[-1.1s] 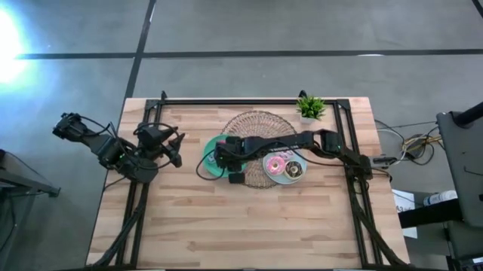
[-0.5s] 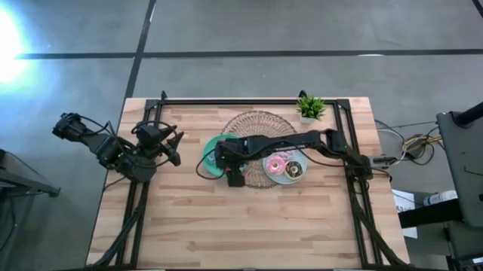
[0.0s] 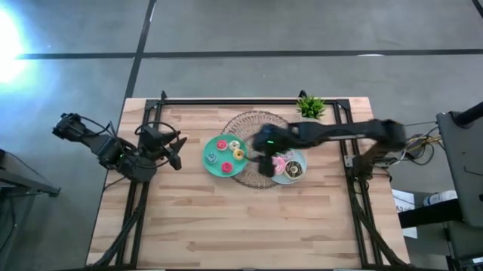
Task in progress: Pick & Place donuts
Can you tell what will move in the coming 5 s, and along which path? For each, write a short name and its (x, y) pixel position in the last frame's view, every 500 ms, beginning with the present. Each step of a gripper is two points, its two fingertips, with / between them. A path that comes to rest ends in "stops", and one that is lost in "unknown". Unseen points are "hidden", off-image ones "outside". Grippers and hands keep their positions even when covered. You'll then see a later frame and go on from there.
robot's left gripper: (180, 132)/(186, 136) (187, 143)/(192, 146) (205, 160)/(207, 164) (194, 159)/(194, 163) (189, 153)/(190, 156) (188, 152)/(189, 156) (188, 152)/(188, 156) (190, 154)/(190, 160) stops
robot's right gripper: (252, 159)/(253, 152) (294, 136)/(299, 133) (294, 154)/(295, 150) (306, 157)/(305, 153) (313, 152)/(315, 148) stops

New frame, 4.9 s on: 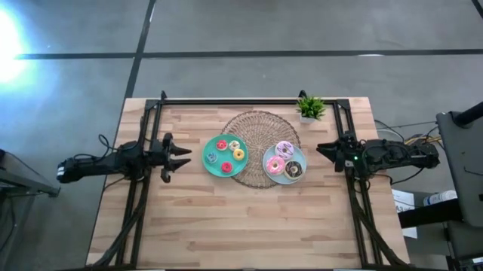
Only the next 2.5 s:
robot's right gripper: (316, 149)/(317, 146) (312, 153)/(313, 148) (304, 159)/(305, 153) (305, 163)/(305, 157) stops

